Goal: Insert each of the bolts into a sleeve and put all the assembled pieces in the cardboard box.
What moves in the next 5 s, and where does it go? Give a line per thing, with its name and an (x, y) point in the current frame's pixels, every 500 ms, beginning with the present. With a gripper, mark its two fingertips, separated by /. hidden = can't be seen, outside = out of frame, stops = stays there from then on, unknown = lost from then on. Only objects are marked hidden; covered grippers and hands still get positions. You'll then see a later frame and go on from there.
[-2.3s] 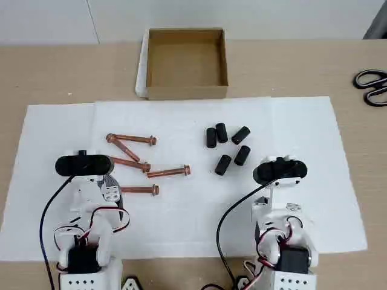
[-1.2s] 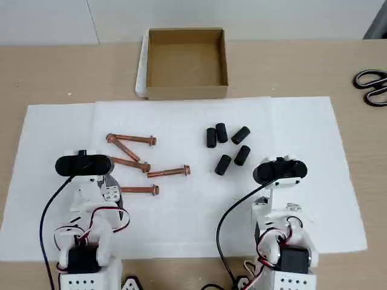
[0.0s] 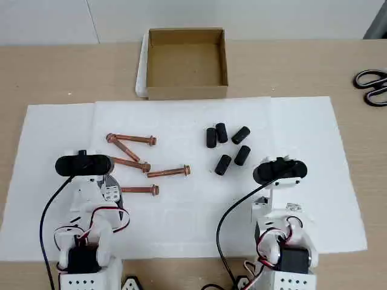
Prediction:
left gripper: (102, 173)/(108, 174) (102, 173)/(108, 174) (109, 174)/(115, 175) (112, 171)/(118, 171) (93, 153)/(100, 153) (81, 144)/(88, 143) (93, 143)/(101, 144) (113, 150)/(120, 155) (145, 166)/(148, 179) (160, 164)/(163, 179) (167, 162)/(171, 176)
right gripper: (264, 176)/(270, 175) (264, 176)/(270, 175) (262, 176)/(268, 175) (261, 175)/(268, 174) (271, 167)/(278, 165) (281, 153)/(288, 152) (283, 161)/(290, 161) (285, 169)/(291, 170) (285, 178)/(292, 179) (284, 184)/(291, 186) (283, 187)/(290, 188)

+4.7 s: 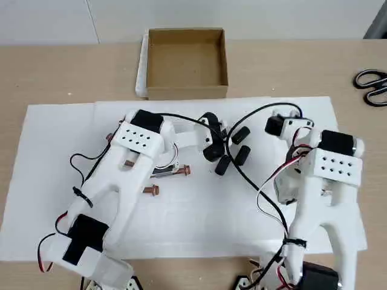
copper bolt: (170, 172) (170, 172) (170, 172) hidden hidden hidden hidden hidden (143, 123) (140, 123) (139, 128)
left gripper: (164, 162)/(167, 176) (169, 163)/(173, 175) (171, 165)/(175, 176) (173, 167)/(176, 180) (173, 168)/(175, 177) (173, 167)/(175, 174) (178, 155)/(180, 161) (169, 129)/(174, 134) (145, 116)/(152, 118) (137, 115)/(145, 116) (136, 119)/(144, 120)
right gripper: (283, 187)/(290, 188) (283, 188)/(290, 189) (288, 190)/(295, 192) (289, 191)/(296, 193) (289, 191)/(296, 193) (289, 191)/(296, 193) (289, 191)/(296, 193) (289, 191)/(296, 193) (271, 185)/(279, 186) (251, 167)/(262, 170) (240, 151)/(254, 155)

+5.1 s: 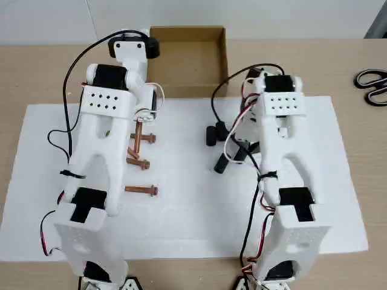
copper bolt: (139, 129) (139, 130) (139, 130) (140, 130) (145, 131) (145, 131) (145, 131) (147, 132) (150, 132) (151, 129) (141, 108)
black sleeve: (242, 154) (242, 154) (242, 154) (242, 154) (242, 154) (242, 154) (241, 154) (241, 151) (239, 146) (238, 143) hidden
left gripper: (136, 120)/(144, 121) (136, 121)/(144, 121) (136, 121)/(144, 121) (137, 121)/(145, 122) (141, 121)/(149, 123) (141, 122)/(149, 123) (141, 122)/(149, 123) (144, 122)/(152, 124) (148, 123)/(155, 124) (149, 119)/(157, 120) (139, 96)/(149, 98)
right gripper: (238, 148)/(253, 152) (234, 143)/(248, 148) (235, 150)/(248, 154) (235, 150)/(251, 156) (235, 151)/(249, 156) (235, 151)/(248, 156) (235, 151)/(247, 155) (234, 148)/(246, 152) (233, 143)/(245, 148) (233, 139)/(245, 143) (235, 136)/(247, 140)

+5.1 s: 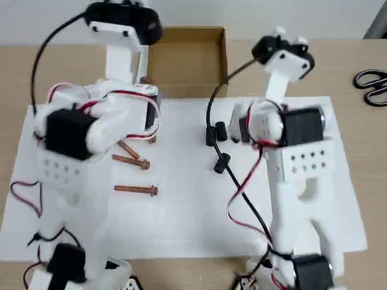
copper bolt: (139, 104) (132, 127) (134, 120) (157, 127) (165, 132) (165, 143) (158, 171) (169, 166) (173, 170) (177, 174) (180, 178)
black sleeve: hidden (253, 148) (216, 167) (196, 180) (192, 184) (190, 185) (188, 187) (183, 193) (185, 192) (187, 190) hidden
left gripper: (137, 91)/(147, 93) (128, 113)/(140, 114) (129, 104)/(143, 102) (152, 110)/(167, 107) (158, 113)/(173, 112) (154, 122)/(171, 123) (143, 156)/(162, 156) (154, 151)/(172, 152) (159, 155)/(176, 157) (163, 159)/(180, 161) (168, 164)/(184, 166)
right gripper: (235, 136)/(247, 140) (246, 150)/(261, 149) (206, 168)/(222, 163) (186, 182)/(203, 172) (182, 185)/(198, 175) (180, 186)/(197, 176) (178, 189)/(195, 178) (173, 195)/(188, 183) (175, 194)/(189, 181) (177, 193)/(190, 178) (178, 192)/(191, 178)

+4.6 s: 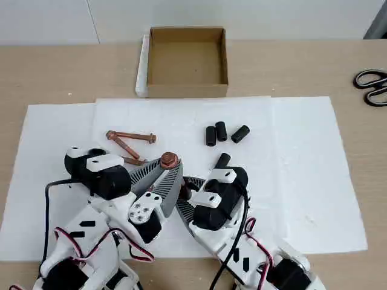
copper bolt: (177, 174) (181, 179) (184, 184) (183, 186) (183, 188) (191, 181) (198, 174) (236, 159) (244, 124) (220, 74) (207, 59)
black sleeve: (187, 190) hidden hidden (184, 188) (184, 189) (191, 182) (199, 175) (236, 161) (244, 126) (220, 74) (207, 59)
left gripper: (163, 159)/(180, 161) (170, 165)/(185, 168) (175, 170)/(192, 174) (175, 170)/(198, 176) (173, 162)/(191, 169) (148, 134)/(168, 138) (124, 106)/(144, 107) (108, 71)/(127, 68) (120, 78)/(128, 78) (121, 82)/(129, 82) (122, 84)/(129, 84)
right gripper: (177, 193)/(190, 178) (178, 192)/(192, 178) (178, 191)/(193, 178) (178, 192)/(192, 179) (177, 192)/(192, 180) (183, 182)/(198, 172) (189, 172)/(205, 164) (227, 156)/(242, 155) (235, 125)/(250, 123) (213, 75)/(227, 74) (201, 59)/(213, 59)

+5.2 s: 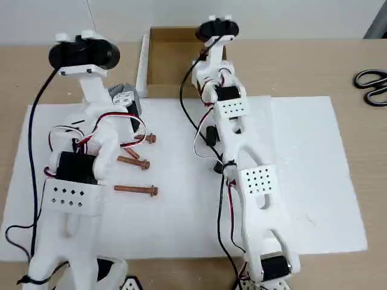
copper bolt: (204, 62) hidden hidden hidden (216, 72) stops
black sleeve: (204, 63) hidden hidden hidden (215, 76) stops
left gripper: (122, 85)/(129, 85) (122, 91)/(129, 91) (120, 103)/(127, 103) (117, 115)/(124, 115) (115, 128)/(122, 128) (115, 133)/(123, 134) stops
right gripper: (198, 63)/(210, 63) (200, 62)/(212, 63) (205, 69)/(217, 72) (209, 71)/(223, 77) (228, 81)/(242, 89) (232, 112)/(246, 118) (230, 127)/(243, 134) (232, 129)/(245, 137) (233, 129)/(244, 138) (232, 128)/(244, 136) (232, 127)/(243, 135)

